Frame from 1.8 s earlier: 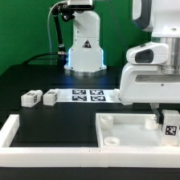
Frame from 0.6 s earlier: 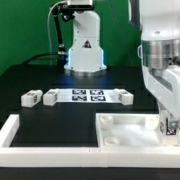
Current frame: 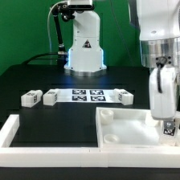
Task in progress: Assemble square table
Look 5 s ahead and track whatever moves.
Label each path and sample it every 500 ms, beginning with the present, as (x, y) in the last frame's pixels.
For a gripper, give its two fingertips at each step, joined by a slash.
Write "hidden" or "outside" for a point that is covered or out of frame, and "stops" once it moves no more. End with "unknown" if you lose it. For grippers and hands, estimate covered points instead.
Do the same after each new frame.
white square tabletop: (139, 129) (138, 132) stops
gripper: (171, 120)/(170, 126) (173, 117)/(171, 130) (177, 94)/(178, 103) (177, 93)/(178, 102) (174, 82)/outside (169, 84)/outside (161, 87)/outside (155, 90)/outside (133, 99)/(155, 96) (125, 96)/(144, 93) (122, 90)/(140, 87)

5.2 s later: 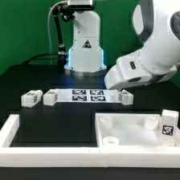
white table leg: (124, 96) (124, 97) (124, 97) (124, 97) (127, 93) (130, 86) (132, 78) (128, 74) (120, 77) (110, 82) (108, 92)
gripper: (121, 91)/(140, 88) (120, 94)/(139, 91) (116, 99)/(134, 97) (121, 99)/(129, 98) (121, 98)/(129, 97) (122, 77)/(132, 77) (126, 79)/(136, 78) (121, 68)/(133, 67) (110, 80)/(123, 79) (98, 73)/(112, 74) (92, 82)/(107, 83)

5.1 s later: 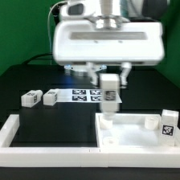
white table leg: (110, 96) (116, 102) (117, 114) (114, 119) (113, 124) (114, 124) (112, 123) (109, 123) (109, 123) (111, 123) (112, 123)
gripper: (102, 87)/(117, 87) (114, 90)/(130, 90) (108, 107)/(123, 108) (107, 110)/(122, 110) (106, 116)/(120, 117) (107, 115)/(122, 116) (98, 114)/(129, 117) (97, 114)/(130, 117) (95, 113)/(128, 113) (97, 115)/(130, 113) (105, 115)/(120, 114)

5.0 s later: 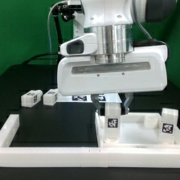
white table leg: (112, 123) (109, 124) (112, 124) (113, 125) (114, 125) (114, 125) (114, 125) (113, 125) stops
gripper: (105, 115)/(120, 114) (101, 116)/(114, 117) (108, 115)/(114, 119) (108, 114)/(122, 119) (99, 115)/(129, 118) (99, 117)/(132, 116) (105, 117)/(120, 118) (109, 115)/(116, 119) (110, 115)/(116, 120) (105, 117)/(135, 122) (98, 120)/(130, 117)

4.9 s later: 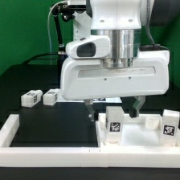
gripper: (98, 120)/(130, 117) (104, 119)/(124, 118) (104, 117)/(118, 120) (106, 117)/(114, 122) (117, 117)/(116, 123) (111, 116)/(124, 126) (103, 117)/(132, 123) (103, 118)/(126, 121) (106, 117)/(118, 121) (113, 116)/(114, 122) (108, 115)/(129, 124)

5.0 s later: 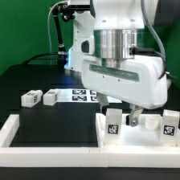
gripper: (108, 115)/(129, 124) (101, 118)/(133, 124) (102, 119)/(135, 123) (106, 120)/(119, 123) (108, 118)/(111, 123) (108, 117)/(119, 126) (102, 119)/(129, 124) (98, 121)/(127, 122) (105, 121)/(119, 122) (111, 117)/(116, 123) (113, 118)/(113, 124)

